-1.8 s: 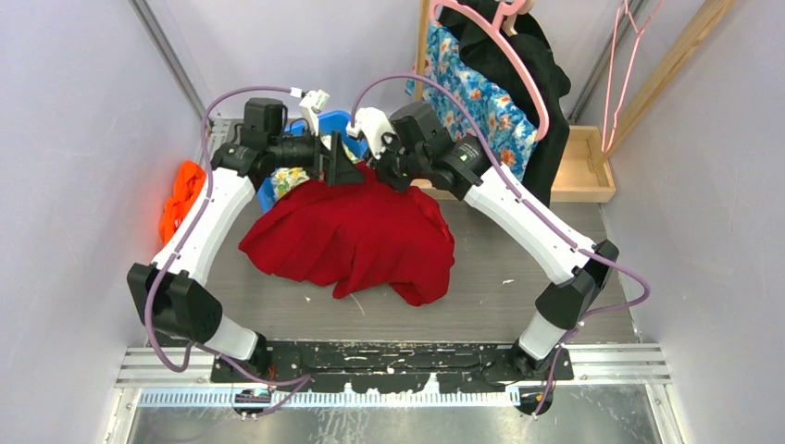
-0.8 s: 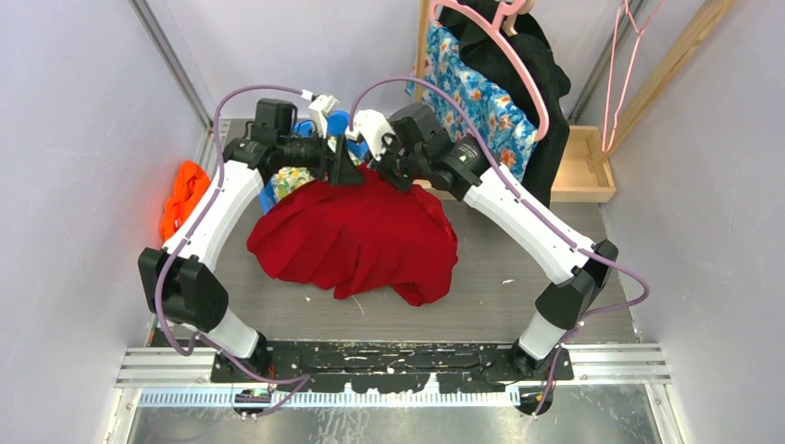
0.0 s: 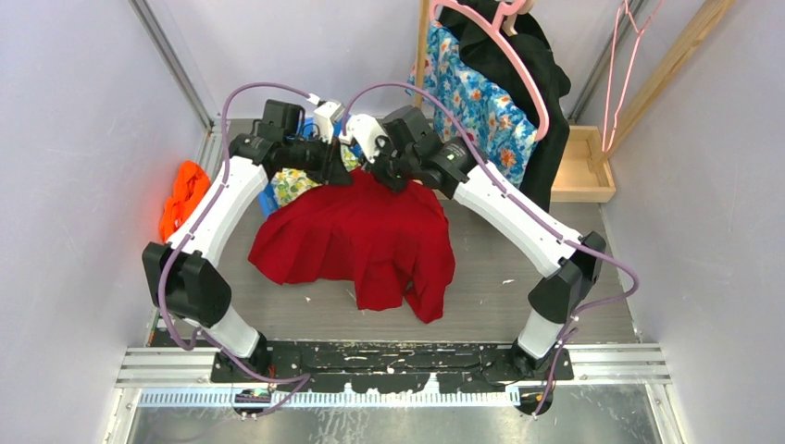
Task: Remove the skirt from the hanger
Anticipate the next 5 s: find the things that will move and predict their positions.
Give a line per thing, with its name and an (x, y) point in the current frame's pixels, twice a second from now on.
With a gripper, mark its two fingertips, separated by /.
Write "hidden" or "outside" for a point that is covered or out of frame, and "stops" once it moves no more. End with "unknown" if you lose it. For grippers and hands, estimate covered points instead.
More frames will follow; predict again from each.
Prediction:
red skirt: (359, 238) (354, 237) (350, 234) (352, 211) (355, 186) (353, 183) (351, 182) (344, 173) (342, 179) stops
robot's left gripper: (346, 179)/(347, 179) (287, 196)/(287, 196) (306, 190)/(313, 190) (326, 187)/(352, 198) (353, 195)/(385, 209) (364, 198)/(402, 213) (362, 196)/(378, 203) (271, 208)/(289, 212) (237, 181)/(237, 181) (303, 164)/(333, 173) (336, 166)/(367, 180)
robot's right gripper: (380, 177)/(382, 174) (381, 168)/(383, 165) (377, 164)/(380, 161) (386, 121)/(390, 119) (384, 103)/(387, 101) (376, 107)/(380, 105) (373, 108)/(377, 106) (367, 100)/(372, 97) (400, 128)/(400, 128) (378, 131)/(378, 131) (372, 130)/(373, 130)

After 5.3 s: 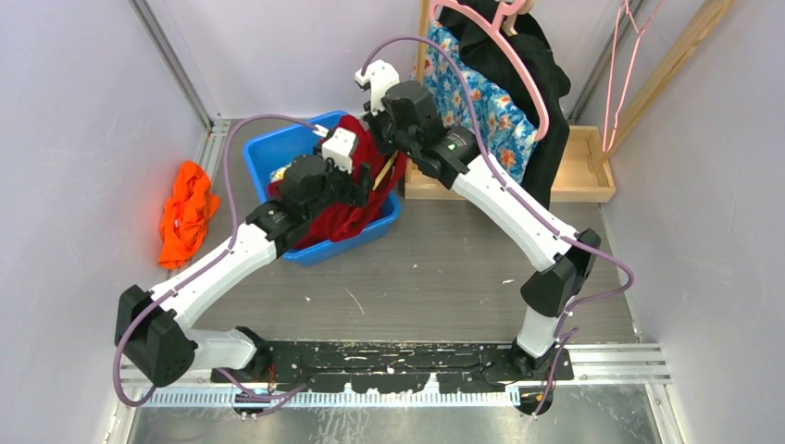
red skirt: (342, 184) (341, 185) (341, 184) (341, 183) (343, 183) (344, 183) (345, 182) (345, 181) (346, 169) (345, 165) (342, 159)
wooden clip hanger: (390, 161) (390, 167) (391, 171) (391, 175) (392, 176) (394, 177) (393, 178) (391, 179) (384, 164) (376, 150) (371, 137)
robot's left gripper: (347, 169)/(373, 179) (361, 176)/(362, 176) (336, 142)/(337, 142) (339, 133)/(339, 133) (337, 134)/(338, 134) (336, 137)/(337, 138) (335, 138)/(336, 139) (333, 140)/(333, 140) (320, 151)/(320, 151) (339, 169)/(340, 169) (332, 176)/(364, 189)
robot's right gripper: (372, 131)/(372, 130) (377, 141)/(379, 140) (389, 166)/(400, 158) (388, 199)/(400, 192) (387, 151)/(397, 154) (383, 178)/(394, 184) (389, 177)/(399, 185) (383, 180)/(389, 186) (383, 172)/(384, 173) (374, 132)/(376, 133) (370, 138)/(372, 139)

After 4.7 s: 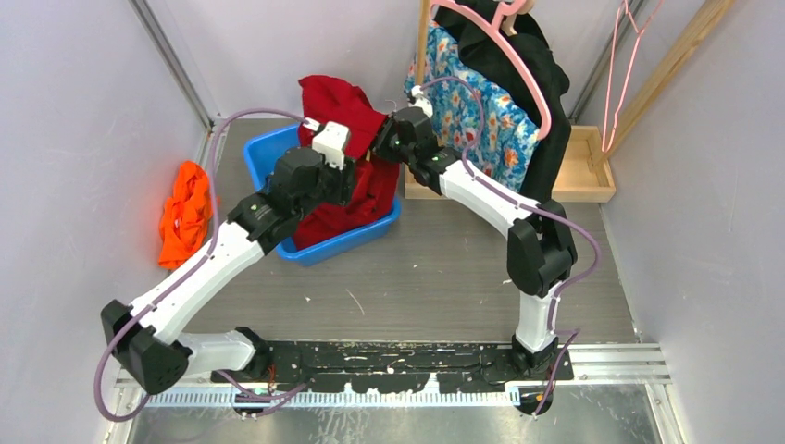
wooden clip hanger: (372, 144) (369, 132) (367, 127) (373, 121) (381, 122) (370, 157) (361, 186) stops
robot's left gripper: (338, 173)/(355, 180) (335, 188)/(368, 201) (340, 207)/(340, 207) (316, 212)/(316, 212) (309, 216)/(310, 216) (311, 158)/(311, 158) (282, 166)/(283, 166) stops
robot's right gripper: (370, 141)/(372, 142) (368, 130)/(370, 131) (365, 118)/(367, 119) (370, 105)/(372, 106) (373, 111)/(375, 113) (409, 133)/(410, 135) (416, 131)/(416, 131) (370, 179)/(378, 184) (352, 191)/(359, 196) (355, 195)/(362, 200) (349, 184)/(356, 190)

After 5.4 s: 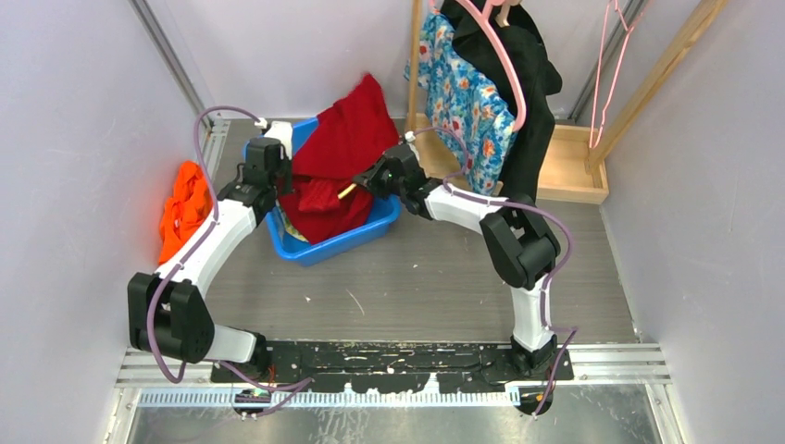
wooden clip hanger: (362, 180) (364, 178) (368, 163) (363, 163) (355, 156) (351, 153) stops
robot's left gripper: (281, 177)/(281, 178) (279, 179)/(279, 179) (290, 169)/(294, 170) (320, 193)/(326, 194) (332, 191)/(366, 204) (331, 181)/(366, 199) (362, 197)/(382, 214) (359, 210)/(360, 211) (354, 208)/(355, 209) (350, 188)/(358, 195) (354, 198)/(375, 216)
robot's right gripper: (356, 180)/(357, 182) (359, 181)/(361, 183) (363, 165)/(365, 166) (356, 165)/(359, 165) (346, 155)/(349, 155) (350, 158)/(353, 158) (348, 159)/(351, 159) (350, 159)/(353, 160) (346, 156)/(349, 157) (345, 159)/(348, 159) (343, 153)/(346, 153)

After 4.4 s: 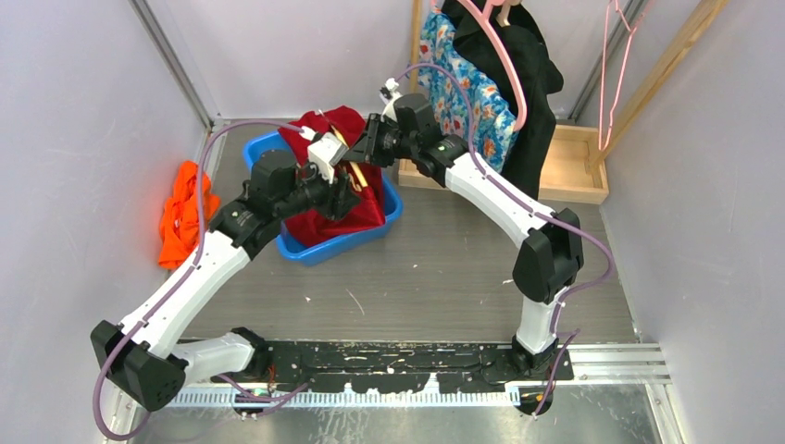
robot's left gripper: (348, 188)/(360, 197) (353, 193)/(374, 212) (366, 201)/(378, 213) (375, 214)/(376, 214) (360, 221)/(372, 232) (360, 186)/(379, 209) (369, 173)/(387, 197) (380, 187)/(384, 192) (375, 193)/(378, 198) (358, 194)/(362, 198) (367, 172)/(371, 176)
robot's right gripper: (345, 158)/(348, 158) (343, 153)/(346, 154) (344, 153)/(347, 153) (345, 152)/(348, 153) (347, 143)/(350, 144) (348, 151)/(351, 152) (348, 152)/(351, 152) (349, 151)/(352, 152) (351, 153)/(353, 153) (345, 152)/(348, 153) (349, 134)/(352, 135)

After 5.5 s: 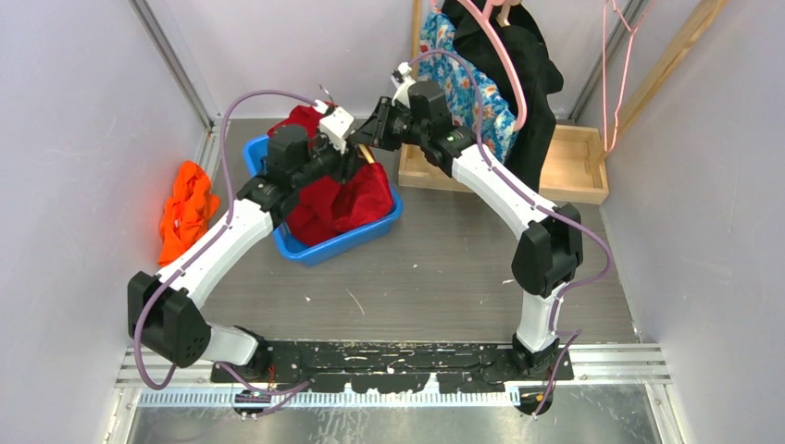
wooden clip hanger: (350, 137) (352, 141) (354, 144) (356, 147) (356, 148) (359, 148) (359, 149) (360, 151) (362, 153) (365, 155) (368, 156)
robot's left gripper: (355, 149)/(367, 158) (359, 153)/(375, 167) (381, 179)/(389, 201) (372, 193)/(380, 211) (376, 179)/(387, 203) (376, 173)/(389, 195) (384, 182)/(392, 199) (387, 194)/(387, 195) (384, 184)/(385, 185) (384, 170)/(384, 171) (399, 203)/(399, 204)
robot's right gripper: (351, 139)/(354, 140) (353, 142)/(355, 142) (355, 148)/(358, 149) (357, 147)/(359, 148) (357, 149)/(360, 150) (361, 149)/(363, 150) (361, 149)/(363, 150) (360, 154)/(362, 155) (357, 148)/(360, 148) stops

